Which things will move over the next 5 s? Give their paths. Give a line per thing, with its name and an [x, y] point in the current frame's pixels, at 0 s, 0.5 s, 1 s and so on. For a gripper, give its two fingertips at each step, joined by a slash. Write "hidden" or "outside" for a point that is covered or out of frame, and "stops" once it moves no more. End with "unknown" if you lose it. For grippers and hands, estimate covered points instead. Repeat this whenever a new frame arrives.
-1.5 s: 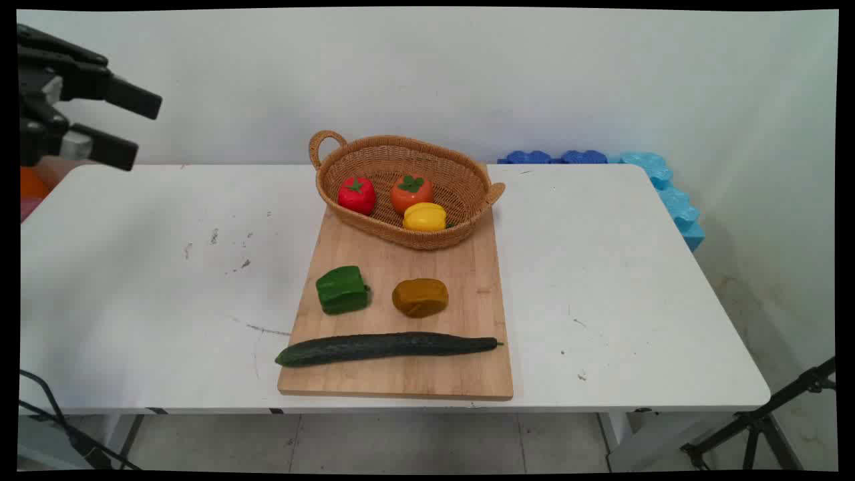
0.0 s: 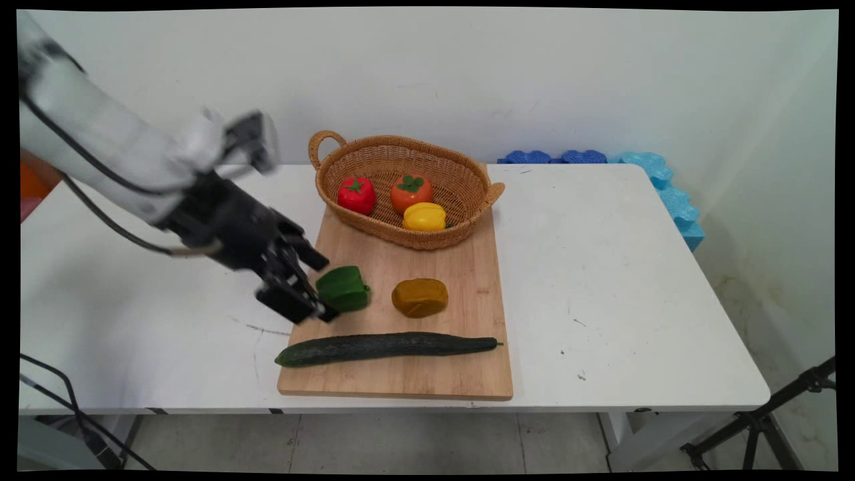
dark green cucumber: [387, 347] [387, 347] [387, 348] [387, 350] [386, 342] [372, 271] [357, 199] [357, 172] [358, 152] [368, 156] [372, 161]
black robot gripper: [325, 263]/[331, 317] [349, 303]/[357, 355] [366, 320]/[372, 368] [377, 339]/[379, 365] [378, 331]/[379, 354] [363, 261]/[364, 282] [348, 191]/[349, 210] [349, 164]/[350, 181] [352, 144]/[352, 159] [364, 149]/[363, 164] [369, 147]/[379, 171]

